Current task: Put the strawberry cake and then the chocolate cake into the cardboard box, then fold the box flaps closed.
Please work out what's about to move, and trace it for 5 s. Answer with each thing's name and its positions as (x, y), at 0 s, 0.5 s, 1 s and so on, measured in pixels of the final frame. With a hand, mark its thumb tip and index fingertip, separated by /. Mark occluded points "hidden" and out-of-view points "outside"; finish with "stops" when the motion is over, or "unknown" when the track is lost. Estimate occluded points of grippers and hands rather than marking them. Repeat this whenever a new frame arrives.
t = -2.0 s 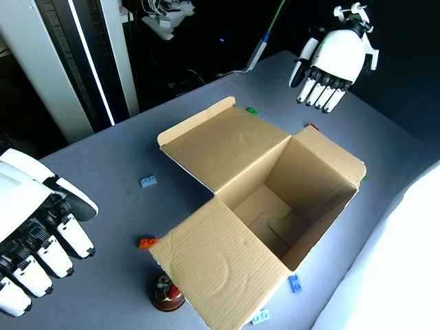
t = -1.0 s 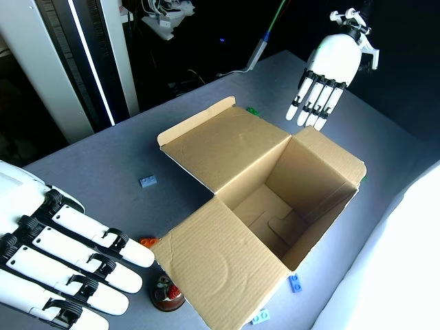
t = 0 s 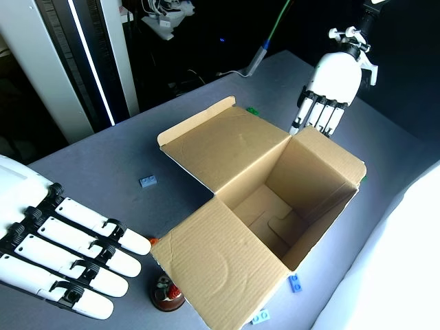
right robot hand: (300, 105)/(291, 134) (301, 122)/(294, 150) (299, 130)/(295, 156) (296, 140)/(294, 164) (300, 145)/(297, 167) (305, 150)/(300, 169) (307, 153)/(302, 171) (308, 153)/(304, 169) (308, 152)/(303, 167) (316, 142)/(309, 158) (331, 131)/(324, 145)

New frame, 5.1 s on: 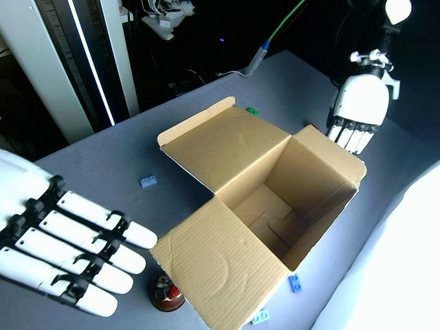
cream and red strawberry cake: hidden hidden hidden hidden hidden (320, 149) (297, 176) (283, 195) (268, 221) (276, 219) (274, 220)
left robot hand: (71, 215)/(155, 242) (71, 215)/(154, 242) (71, 216)/(154, 243) (72, 216)/(153, 245) (77, 215)/(150, 254) (78, 223)/(138, 285) (93, 235)/(136, 322) (129, 233)/(169, 319) (160, 236)/(199, 316) (165, 244)/(205, 318) (163, 251)/(202, 315)
right robot hand: (334, 129)/(328, 143) (346, 124)/(341, 137) (358, 119)/(353, 131) (360, 117)/(355, 128) (323, 125)/(309, 137) (290, 142)/(270, 155) (269, 162)/(253, 186) (265, 155)/(259, 206) (266, 138)/(274, 210) (291, 124)/(313, 190) (303, 108)/(326, 166)

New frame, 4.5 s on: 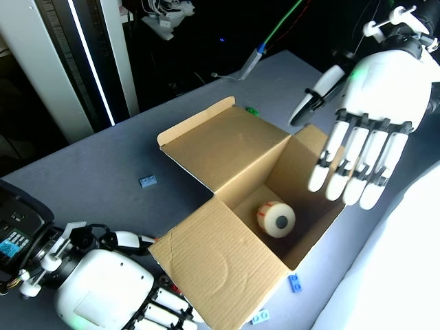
chocolate cake with berries: (168, 292) (168, 292) (168, 291) (163, 281) (127, 300) (120, 322) (185, 258) hidden hidden hidden hidden
left robot hand: (165, 244)/(205, 318) (163, 251)/(202, 315) (160, 258)/(199, 312) (158, 262)/(186, 303) (127, 281)/(147, 321) (117, 300)/(140, 329) (177, 238)/(223, 302) (254, 183)/(313, 200) (277, 186)/(323, 191) (278, 184)/(325, 189) (260, 169)/(337, 202)
right robot hand: (291, 124)/(313, 190) (303, 108)/(326, 166) (315, 91)/(340, 143) (308, 94)/(329, 140) (297, 99)/(317, 138) (289, 98)/(308, 134) (283, 96)/(298, 133) (282, 96)/(294, 135) (280, 97)/(293, 135) (279, 97)/(292, 135) (281, 97)/(296, 135)

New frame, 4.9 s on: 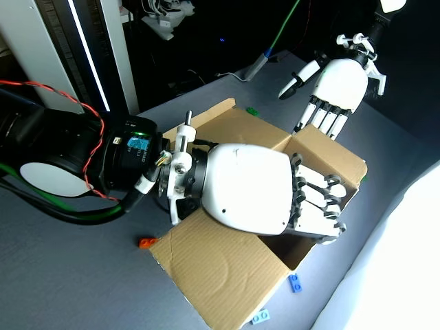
cardboard box with flaps: (265, 208) (265, 208) (266, 207) (266, 207) (263, 209) (264, 208) (266, 204) (268, 199) stops
left robot hand: (265, 166)/(343, 192) (239, 181)/(314, 240) (214, 196)/(285, 287) (160, 240)/(210, 327) (125, 253)/(169, 323) (147, 220)/(187, 287) (181, 187)/(228, 253) (199, 170)/(258, 223) (203, 166)/(259, 212) (206, 163)/(260, 201) (216, 154)/(267, 196)
right robot hand: (279, 97)/(292, 135) (290, 95)/(311, 133) (300, 94)/(330, 131) (299, 91)/(328, 136) (280, 97)/(299, 148) (267, 106)/(283, 157) (274, 108)/(293, 159) (287, 106)/(309, 156) (286, 104)/(304, 151) (285, 102)/(298, 146) (266, 92)/(274, 132)

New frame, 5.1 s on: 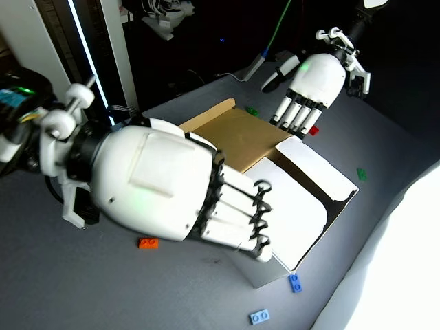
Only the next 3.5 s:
cardboard box with flaps: (268, 199) (274, 200) (279, 202) (282, 205) (282, 210) stops
left robot hand: (218, 153)/(268, 195) (188, 175)/(230, 236) (157, 198)/(192, 277) (139, 211)/(170, 300) (140, 209)/(171, 298) (140, 209)/(171, 297) (138, 209)/(167, 297) (130, 207)/(161, 291)
right robot hand: (263, 90)/(269, 129) (257, 82)/(262, 125) (250, 74)/(256, 120) (251, 80)/(261, 130) (262, 107)/(282, 162) (263, 118)/(286, 174) (275, 112)/(301, 168) (294, 91)/(321, 142)

